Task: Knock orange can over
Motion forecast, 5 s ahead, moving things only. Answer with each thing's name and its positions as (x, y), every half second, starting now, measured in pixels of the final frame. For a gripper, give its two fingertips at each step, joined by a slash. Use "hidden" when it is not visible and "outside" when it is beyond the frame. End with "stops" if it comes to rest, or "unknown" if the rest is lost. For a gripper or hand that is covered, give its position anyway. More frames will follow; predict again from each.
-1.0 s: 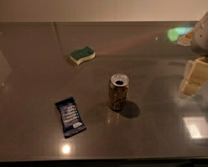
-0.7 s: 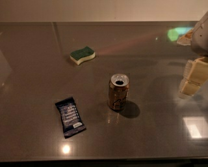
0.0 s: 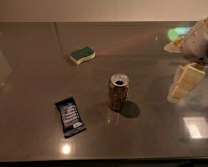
orange can: (119, 92) (119, 92) (119, 92) (119, 92) (119, 92) (120, 91) (122, 89) (127, 81) (134, 65) stops
robot gripper: (165, 49)/(171, 100) (150, 55)/(156, 104) (135, 60)/(140, 108) (126, 63)/(131, 110) (118, 67)/(121, 112) (114, 70)/(116, 105) (113, 76)/(113, 92) (118, 69)/(117, 85) (124, 55)/(122, 70) (121, 57)/(123, 71) (122, 59)/(127, 75)

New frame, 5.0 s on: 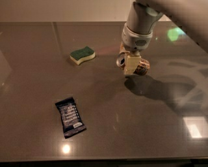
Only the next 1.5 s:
orange can: (133, 64) (132, 66) (130, 67) (129, 69)
robot gripper: (122, 59)/(127, 75) (121, 60)/(127, 77) (119, 62)/(126, 79) (117, 64)/(125, 81)

